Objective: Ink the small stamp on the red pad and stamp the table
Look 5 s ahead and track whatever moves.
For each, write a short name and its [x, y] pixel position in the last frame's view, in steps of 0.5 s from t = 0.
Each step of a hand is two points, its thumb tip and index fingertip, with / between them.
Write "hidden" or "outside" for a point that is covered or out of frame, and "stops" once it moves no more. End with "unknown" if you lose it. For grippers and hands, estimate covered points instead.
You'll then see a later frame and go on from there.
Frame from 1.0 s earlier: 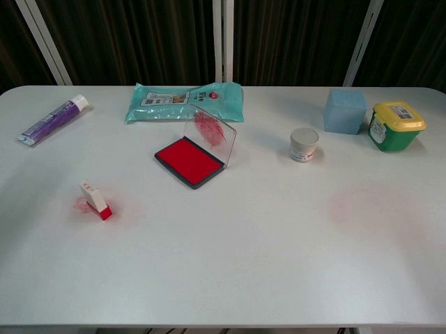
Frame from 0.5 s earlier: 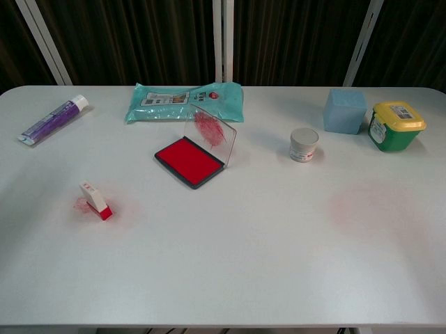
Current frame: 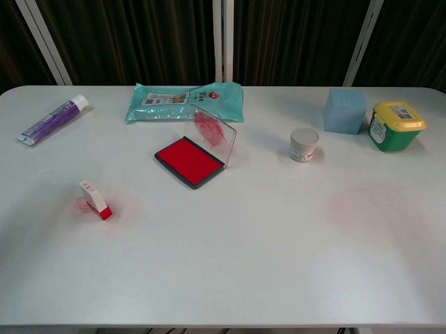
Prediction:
small white and red stamp: [96, 200] [96, 200] [96, 200] [96, 200] [96, 200] [97, 200] [95, 198] [99, 187] [131, 153] [193, 133] [194, 144]
five-fingered robot hand: outside [2, 175]/[49, 115] [60, 212]/[105, 164] [81, 216]/[113, 185] [88, 207]/[103, 190] [95, 205]/[106, 192] [95, 203]/[101, 192] [101, 193]/[104, 181] [137, 156]/[139, 144] [201, 134]/[203, 122] [202, 145]/[205, 132]

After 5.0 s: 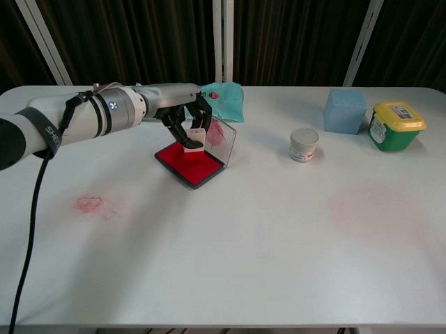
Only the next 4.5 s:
small white and red stamp: [194, 144] [194, 150] [186, 143] [148, 130] [106, 172] [90, 188] [92, 187] [93, 189] [92, 194] [93, 198]
five-fingered robot hand: [202, 145]/[205, 132] [202, 152]/[203, 139] [194, 143]/[195, 131] [156, 129]/[157, 118] [114, 172]/[115, 161] [96, 188]/[99, 178] [93, 184]/[106, 177] [90, 181]/[113, 168] [85, 179]/[110, 165] [82, 178]/[109, 164]

